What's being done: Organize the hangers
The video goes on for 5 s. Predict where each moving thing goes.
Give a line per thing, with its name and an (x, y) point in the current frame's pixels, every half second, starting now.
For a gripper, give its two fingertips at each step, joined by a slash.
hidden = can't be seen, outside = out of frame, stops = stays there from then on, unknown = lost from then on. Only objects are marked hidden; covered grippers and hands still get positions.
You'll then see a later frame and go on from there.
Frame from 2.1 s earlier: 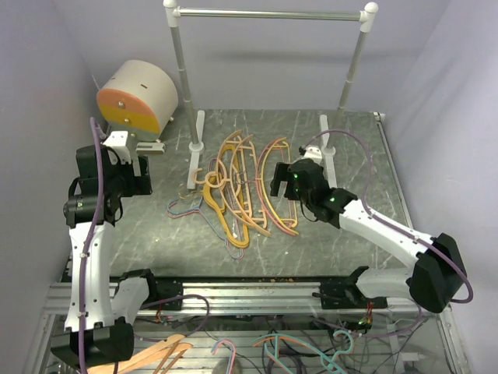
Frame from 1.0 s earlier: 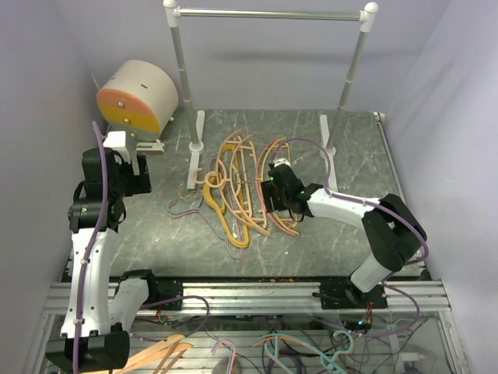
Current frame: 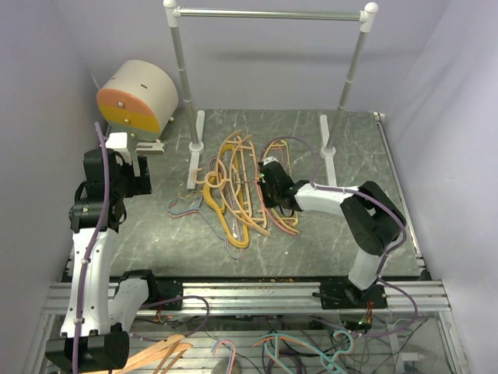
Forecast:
thin yellow curved hanger: (279, 185) (287, 176) (302, 128) (308, 96) (318, 74) (320, 71) (327, 75) (337, 76) (342, 77) (339, 76) (330, 72)
robot's right gripper: (265, 200)/(266, 200) (271, 192)/(272, 192) (284, 138)/(285, 138) (307, 92)/(307, 92) (317, 71)/(317, 72) (322, 63)/(321, 64) (326, 66)/(326, 67) (339, 68)/(338, 69) (348, 63)/(344, 76) (361, 105)/(383, 120) (302, 173)/(324, 173)

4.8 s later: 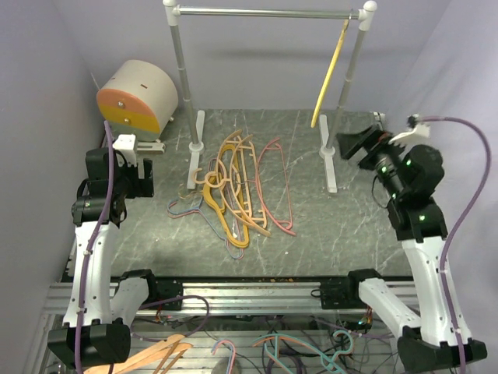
pink curved hanger: (275, 185) (275, 185) (275, 185) (275, 185) (275, 185) (275, 185) (280, 185) (282, 182) (255, 150) (239, 107) (256, 90)
robot's right gripper: (337, 134)/(361, 141) (271, 214)/(293, 211) (263, 204)/(278, 201) (259, 201)/(268, 199) (261, 199)/(268, 198) (260, 201)/(267, 199) (262, 198)/(263, 197) (268, 190)/(269, 190) (250, 174)/(251, 174) (222, 105)/(223, 105) (262, 82)/(263, 83)

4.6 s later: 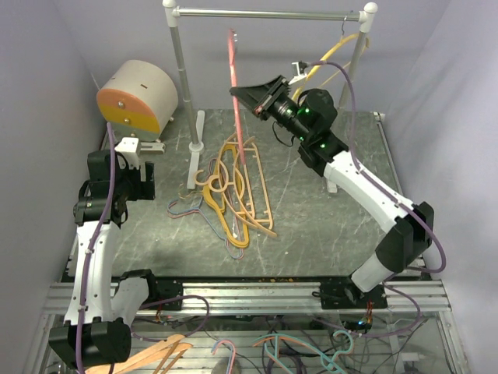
thin yellow curved hanger: (328, 69) (330, 68) (331, 67) (333, 68) (339, 71) (342, 67) (338, 76) stops
pink curved hanger: (237, 95) (264, 88) (292, 80) (317, 73) (322, 74) (325, 78) (326, 75) stops
robot's right gripper: (232, 90)/(233, 90) (282, 78)/(282, 79) (320, 65)/(320, 66) (314, 61)/(314, 62) (320, 59)/(320, 60) (326, 47)/(328, 67) (344, 103)/(357, 109) (263, 207)/(282, 202) (239, 205)/(253, 199) (239, 202)/(249, 197) (240, 207)/(250, 203)

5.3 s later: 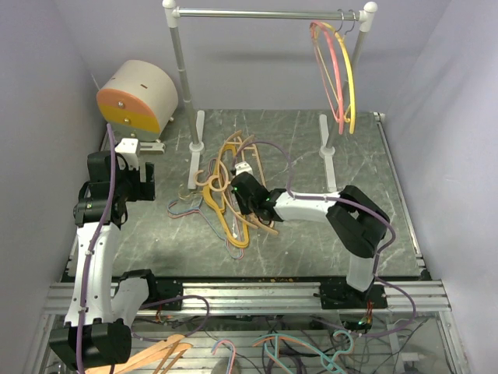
thin yellow curved hanger: (338, 74) (341, 72) (344, 72) (343, 71) (341, 69) (341, 64) (344, 63) (346, 62) (346, 64) (352, 72) (345, 81)
pink curved hanger: (328, 75) (332, 73) (334, 72) (333, 70) (333, 68) (334, 64) (339, 62) (341, 62) (339, 63) (347, 73) (345, 94)
beige plastic hanger: (249, 185) (253, 178) (269, 135) (277, 106) (285, 78) (288, 69) (292, 67) (295, 65) (292, 67) (300, 74) (298, 84)
white and metal clothes rack: (267, 93) (267, 93) (267, 93) (267, 93) (267, 93) (267, 93) (267, 93) (267, 93) (267, 93) (267, 93) (272, 102)
robot's right gripper: (242, 204)/(243, 203) (246, 198)/(247, 197) (260, 151)/(261, 151) (272, 93)/(272, 94) (289, 76)/(288, 76) (296, 66)/(295, 67) (297, 64)/(296, 65) (300, 60)/(299, 61) (298, 64)/(298, 65) (310, 67)/(304, 84) (285, 94)/(298, 105)

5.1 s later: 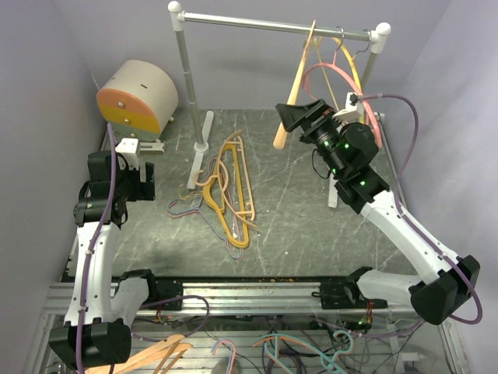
thin yellow curved hanger: (342, 84) (353, 83) (344, 84) (347, 88) (345, 87) (346, 87) (346, 88) (342, 89) (337, 88) stops
pink curved hanger: (344, 101) (348, 89) (336, 84) (341, 88) (339, 87) (340, 87) (340, 87) (337, 89) (332, 87) stops
beige plastic hanger: (296, 87) (300, 78) (300, 80) (299, 84) (297, 83) (296, 82) (296, 82) (297, 83) (299, 83) (302, 83) (305, 84)
beige plastic hanger: (232, 180) (232, 180) (232, 180) (232, 180) (232, 180) (231, 181) (232, 182) (231, 177) (215, 129) (252, 86) (265, 78)
robot's left gripper: (123, 185)/(152, 186) (123, 185)/(152, 186) (123, 185)/(152, 186) (123, 185)/(152, 186) (122, 185)/(151, 186) (122, 185)/(151, 187) (123, 186)/(152, 187) (123, 186)/(151, 187) (112, 186)/(142, 186) stops
robot's right gripper: (279, 105)/(296, 114) (277, 120)/(297, 127) (263, 144)/(284, 141) (252, 188)/(272, 176) (231, 221)/(247, 209) (221, 213)/(229, 206) (232, 216)/(237, 212) (234, 211)/(235, 210) (205, 158)/(206, 157) (235, 105)/(236, 106) (243, 91)/(244, 91)

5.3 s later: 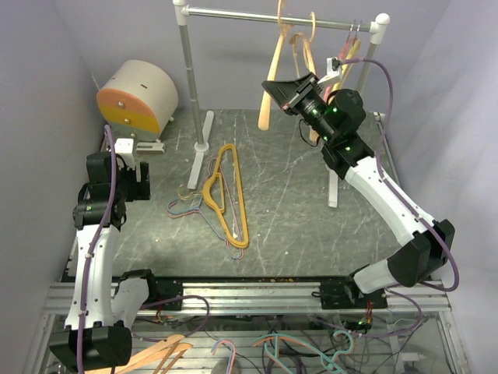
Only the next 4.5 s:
thin yellow curved hanger: (337, 86) (337, 86) (337, 86) (343, 86) (349, 86) (353, 84) (356, 83) (362, 84) (368, 89) (367, 90)
pink curved hanger: (330, 85) (331, 85) (332, 85) (336, 85) (341, 86) (344, 84) (348, 84) (353, 85) (361, 89) (361, 90)
beige plastic hanger: (307, 84) (306, 80) (306, 73) (305, 78) (304, 83) (310, 80) (319, 78) (337, 78) (354, 83) (356, 84)
beige plastic hanger: (274, 72) (278, 77) (280, 81) (282, 81) (285, 82) (290, 79) (294, 77) (320, 76) (345, 82) (348, 83)
robot's right gripper: (264, 83)/(265, 84) (269, 87)/(270, 88) (275, 84)/(289, 94) (258, 81)/(281, 80) (207, 92)/(238, 84) (220, 71)/(252, 62) (234, 45)/(267, 39) (262, 37)/(295, 34) (297, 28)/(331, 29) (303, 36)/(337, 36)

